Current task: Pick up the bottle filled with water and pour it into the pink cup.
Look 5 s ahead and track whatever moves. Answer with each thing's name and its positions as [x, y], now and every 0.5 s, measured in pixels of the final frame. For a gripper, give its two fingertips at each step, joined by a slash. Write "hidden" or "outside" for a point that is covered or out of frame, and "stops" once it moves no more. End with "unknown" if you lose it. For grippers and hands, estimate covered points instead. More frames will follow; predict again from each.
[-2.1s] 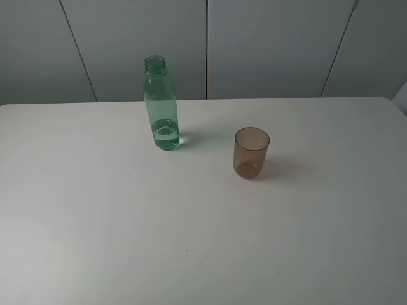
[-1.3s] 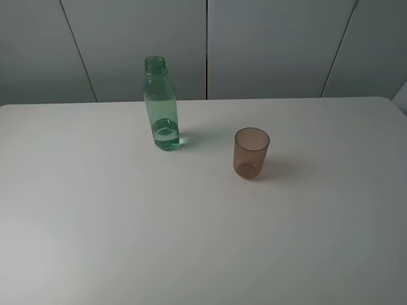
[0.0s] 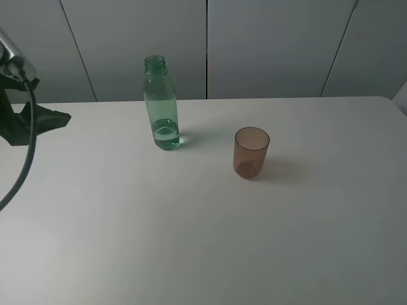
black two-finger gripper: [70, 116]/[39, 81] [90, 121]/[60, 90] [110, 125]/[81, 100] [126, 128]/[100, 108] [131, 132]/[106, 114] [134, 137]/[109, 119] [136, 143]/[112, 123] [135, 144]/[111, 119] [140, 142]/[120, 113] [145, 141]/[127, 110] [150, 136]/[132, 109]

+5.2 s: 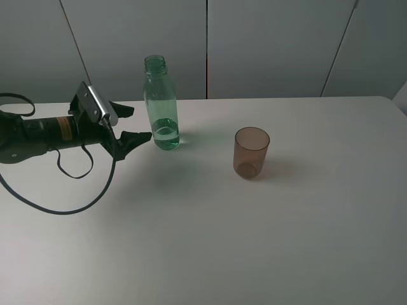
green translucent bottle: [162, 105] [162, 105] [162, 105] [162, 105] [162, 105] [162, 104] [162, 104] [164, 102] [165, 100] [185, 88] [206, 76]
black two-finger gripper: [151, 135]/[134, 109] [160, 126]/[145, 102] [167, 129]/[152, 106] [174, 126]/[159, 103] [178, 126]/[163, 105] [182, 126]/[166, 106] [185, 126]/[170, 107] [186, 126]/[172, 107] [186, 125]/[174, 107] [200, 116]/[187, 95] [214, 105]/[200, 82]

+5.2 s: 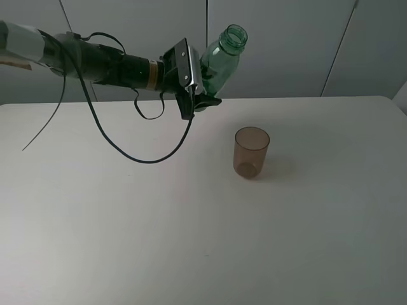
green translucent bottle: [216, 70] [218, 87] [218, 97] [219, 100] [224, 103] [227, 103] [228, 103] [232, 100] [234, 96] [235, 91] [235, 89]
black two-finger gripper: [221, 100]/[207, 76] [218, 110]/[211, 81] [215, 113]/[216, 83] [213, 113]/[222, 83] [212, 114]/[228, 85] [211, 111]/[231, 84] [211, 107]/[233, 82] [214, 101]/[238, 78] [214, 94]/[240, 73] [214, 87]/[240, 66] [214, 85]/[241, 64]

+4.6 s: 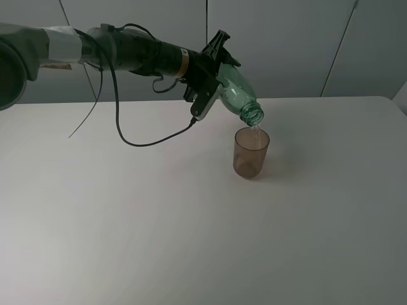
green translucent bottle: [235, 90] [235, 89] [234, 89] [234, 89] [233, 90] [234, 87] [236, 84] [237, 83] [239, 81] [243, 75] [235, 67]
black two-finger gripper: [214, 86]/[240, 65] [214, 84]/[241, 64] [214, 83]/[241, 63] [213, 82]/[242, 62] [212, 80]/[242, 62] [213, 75]/[244, 58] [215, 71]/[246, 55] [217, 67]/[248, 52] [219, 64]/[251, 50] [224, 70]/[249, 48] [221, 80]/[232, 51]

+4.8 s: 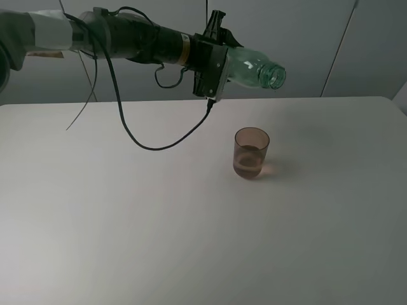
green translucent bottle: [246, 67] [212, 66] [177, 65] [143, 64] [144, 82] [147, 94] [147, 97] [146, 97] [145, 98] stops
black two-finger gripper: [228, 79]/[244, 48] [207, 83]/[207, 58] [185, 86]/[170, 69] [164, 89]/[133, 80] [165, 104]/[136, 93] [167, 115]/[140, 105] [167, 117]/[140, 107] [167, 116]/[140, 107] [168, 118]/[137, 107] [170, 122]/[132, 109] [167, 123]/[130, 109]

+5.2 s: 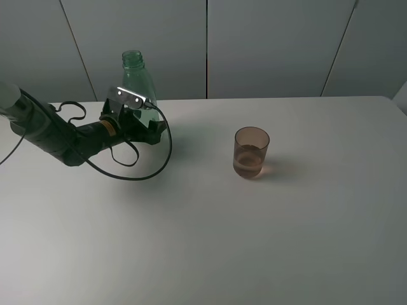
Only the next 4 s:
black two-finger gripper: [165, 123]/[128, 109] [163, 124]/[125, 109] [158, 126]/[121, 109] [134, 146]/[98, 119] [63, 87]/[19, 59] outside outside outside outside

